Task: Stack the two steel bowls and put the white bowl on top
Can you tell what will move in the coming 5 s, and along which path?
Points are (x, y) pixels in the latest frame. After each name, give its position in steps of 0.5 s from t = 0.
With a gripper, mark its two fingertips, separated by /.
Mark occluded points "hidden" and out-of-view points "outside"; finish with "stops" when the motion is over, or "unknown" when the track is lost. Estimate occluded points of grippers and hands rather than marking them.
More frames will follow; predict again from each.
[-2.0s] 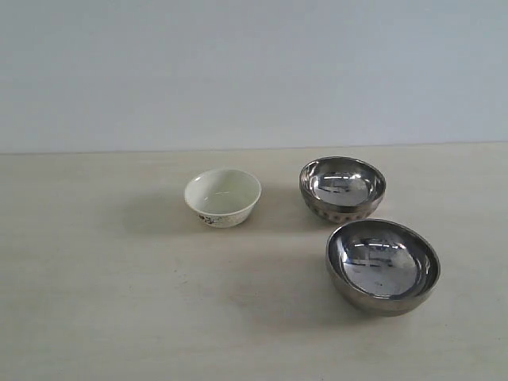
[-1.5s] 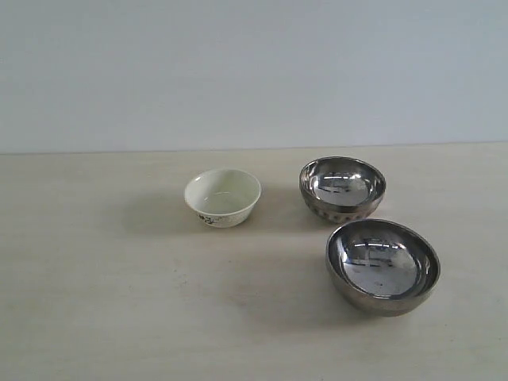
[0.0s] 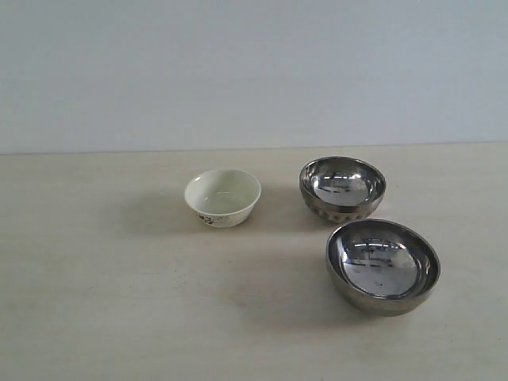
large steel bowl: (383, 268) (383, 268) (383, 268) (380, 268) (367, 268) (369, 267) (311, 251) (266, 265) (235, 283) (237, 289) (237, 289)
robot's right gripper: outside (447, 215)/outside (423, 253)/(495, 264) (368, 264)/(434, 270) (388, 274)/(407, 276) (392, 258)/(411, 261) (337, 229)/(356, 230) (279, 241)/(297, 243) (263, 270)/(281, 272) (263, 270)/(280, 271) (264, 275)/(281, 276)

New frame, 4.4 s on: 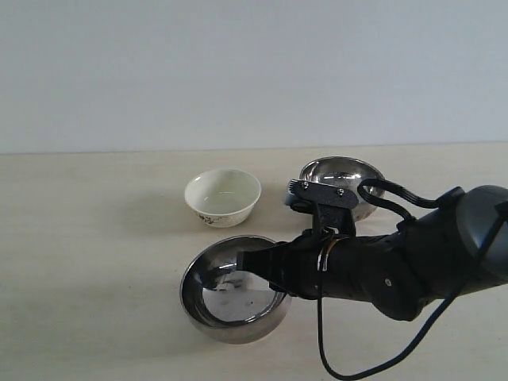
smaller steel bowl: (342, 189) (342, 189) (342, 189) (342, 189) (342, 189) (343, 189) (348, 190) (338, 199) (341, 189) (297, 201) (262, 230)
robot's right gripper: (263, 270)/(280, 272) (264, 272)/(281, 274) (264, 278)/(281, 279) (251, 277)/(293, 279) (343, 195)/(386, 207) (362, 189)/(400, 203) (354, 211)/(379, 220) (367, 211)/(370, 211) (373, 195)/(376, 196) (331, 176)/(333, 176) (289, 218)/(292, 218)

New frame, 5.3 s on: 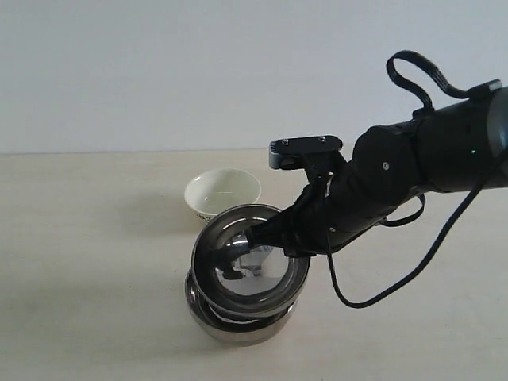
smaller steel bowl: (251, 262) (236, 271) (236, 268) (240, 269) (246, 271) (249, 271) (248, 273) (248, 275) (252, 279) stops
robot's right gripper: (285, 249)/(287, 248) (272, 260)/(274, 260) (268, 255)/(271, 254) (249, 242)/(284, 233) (271, 228)/(271, 228) (274, 245)/(274, 245) (280, 216)/(280, 216) (296, 242)/(296, 242) (296, 254)/(296, 254) (281, 229)/(282, 229) (247, 182)/(293, 178)

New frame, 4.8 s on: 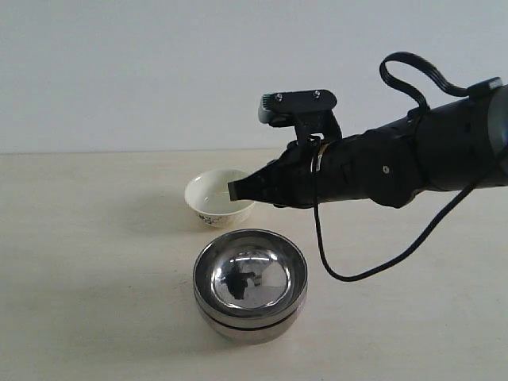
white ceramic bowl: (222, 198) (222, 198) (222, 198) (203, 178) (234, 193) (255, 227) (250, 252) (242, 270) (243, 274) stops
robot's right gripper: (261, 187)/(266, 186) (238, 180)/(288, 180) (238, 200)/(271, 202) (236, 186)/(236, 186) (267, 165)/(268, 165) (291, 206)/(292, 206) (295, 224)/(296, 223) (274, 245)/(274, 245) (267, 250)/(282, 245) (259, 234)/(284, 225) (237, 306)/(238, 305)

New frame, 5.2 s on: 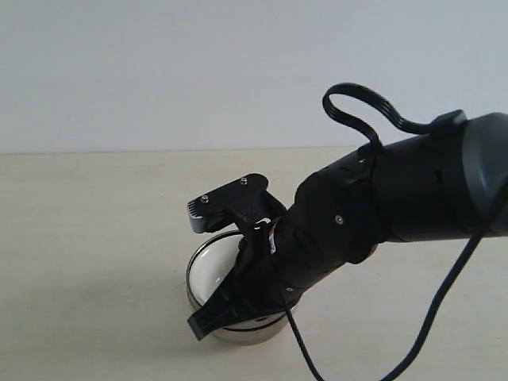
robot's right gripper: (237, 306)/(237, 306) (226, 277)/(226, 277) (238, 257)/(239, 257) (265, 307)/(265, 307) (253, 308)/(254, 308) (252, 254)/(252, 254) (318, 167)/(318, 167) (494, 110)/(494, 110) outside stops

